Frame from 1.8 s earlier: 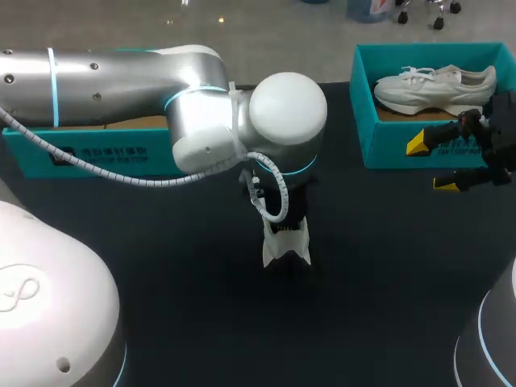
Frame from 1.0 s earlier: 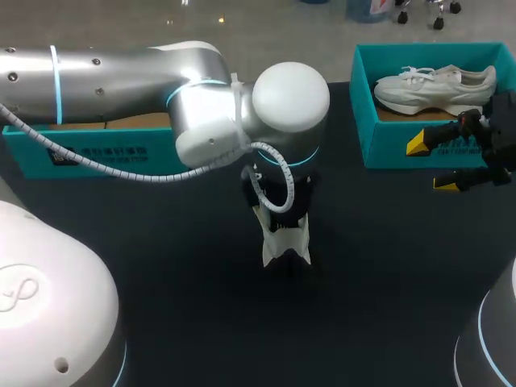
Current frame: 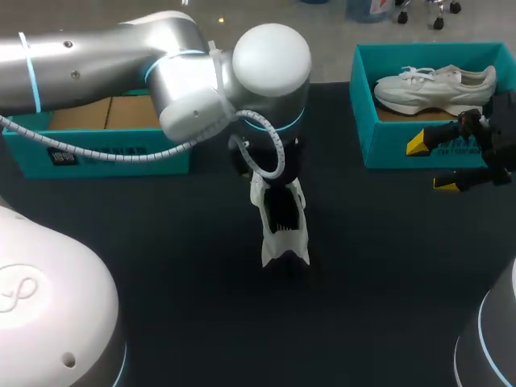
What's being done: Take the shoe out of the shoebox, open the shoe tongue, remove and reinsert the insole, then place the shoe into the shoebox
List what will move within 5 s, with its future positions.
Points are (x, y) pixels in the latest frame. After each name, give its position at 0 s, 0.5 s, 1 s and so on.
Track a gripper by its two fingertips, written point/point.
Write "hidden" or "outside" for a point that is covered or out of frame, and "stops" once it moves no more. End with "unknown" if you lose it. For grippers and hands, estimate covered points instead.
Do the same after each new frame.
robot's left gripper: (287, 160)/(249, 173) (273, 153)/(256, 159) (270, 175)/(269, 175) (279, 168)/(278, 168) (286, 177)/(285, 177) (279, 189)/(278, 189) (276, 190)/(276, 190) (279, 192)/(279, 192) (273, 209)/(273, 209) (287, 213)/(287, 213) (286, 220)/(284, 231)

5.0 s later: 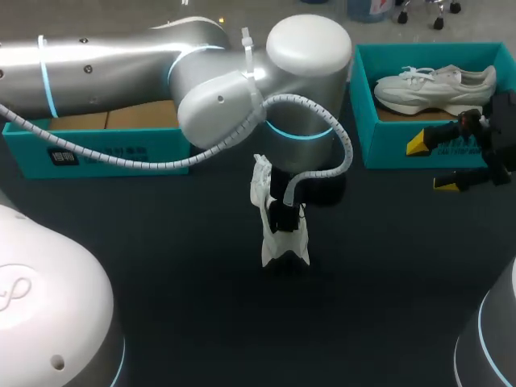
white sneaker with black logo: (281, 210) (281, 210) (281, 210) (285, 206) (289, 202) (284, 173) (272, 137) (260, 127) (224, 116) (160, 107) (95, 100)
robot's left gripper: (286, 220)/(284, 231) (288, 223)/(286, 261) (288, 231)/(288, 270) (290, 244)/(291, 265) (295, 254)/(295, 260) (287, 228)/(287, 234) (280, 195)/(281, 202) (278, 194)/(279, 201) (228, 172)/(229, 178) (163, 157)/(164, 163) (106, 148)/(107, 154)

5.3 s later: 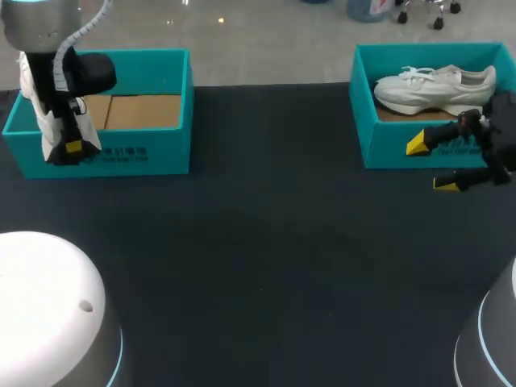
white sneaker with black logo: (57, 98) (28, 86) (11, 69) (12, 64) (12, 59) (35, 52) (64, 58) (73, 64) (74, 67) (73, 69) (80, 82)
robot's left gripper: (73, 145)/(75, 150) (42, 132)/(44, 137) (18, 111)/(19, 115) (17, 93)/(17, 97) (18, 91)/(19, 95) (14, 83)/(11, 87) (16, 82)/(10, 85) (3, 77)/outside (2, 70)/outside outside outside

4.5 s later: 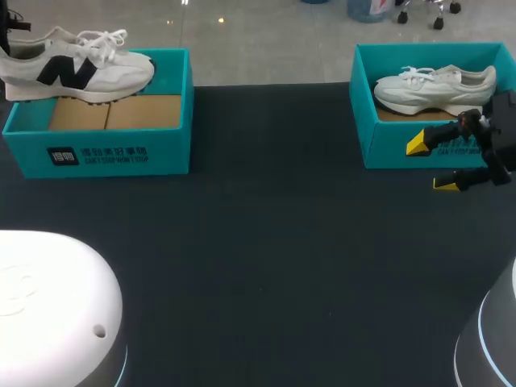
white sneaker with black logo: (73, 69) (80, 82) (86, 95) (93, 108) (101, 121) (105, 128) stops
robot's left gripper: outside outside (13, 83)/(6, 83) (28, 108)/(21, 107) (37, 124)/(30, 123) (46, 131)/(35, 130) (56, 101)/(17, 100) (45, 66)/(2, 74) (44, 61)/(1, 71) stops
robot's right gripper: (408, 153)/(432, 182) (408, 153)/(432, 182) (408, 153)/(432, 182) (408, 153)/(432, 182) (408, 153)/(432, 182) (408, 153)/(432, 182) (408, 153)/(432, 182) (408, 153)/(432, 182) (428, 127)/(457, 149) (440, 93)/(478, 104) (447, 62)/(486, 72)

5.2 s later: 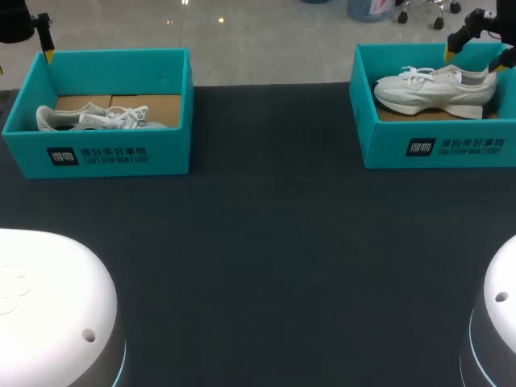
robot's right gripper: (446, 59)/(485, 69) (465, 47)/(506, 52) (477, 41)/outside (477, 42)/outside (479, 40)/outside (475, 50)/(514, 54) (472, 59)/(510, 64) (477, 64)/(507, 68) (484, 69)/(502, 71) (484, 76)/(500, 78) (482, 87)/(498, 89)

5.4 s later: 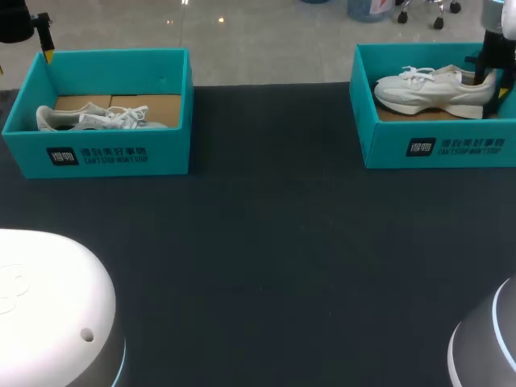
plain white sneaker: (436, 92) (435, 91) (439, 77) (440, 57) (440, 42) (435, 43) (419, 54) (407, 63) (405, 67) (390, 87) (371, 111)
robot's right gripper: (481, 95)/(498, 96) (488, 98)/(494, 98) (493, 83)/(499, 83) (500, 60)/(506, 61) (503, 49)/(510, 49) (501, 49)/(509, 49) (493, 57)/(501, 57) (481, 67)/(489, 68) (482, 69)/(490, 69) (474, 83)/(482, 82) (452, 109)/(461, 109)

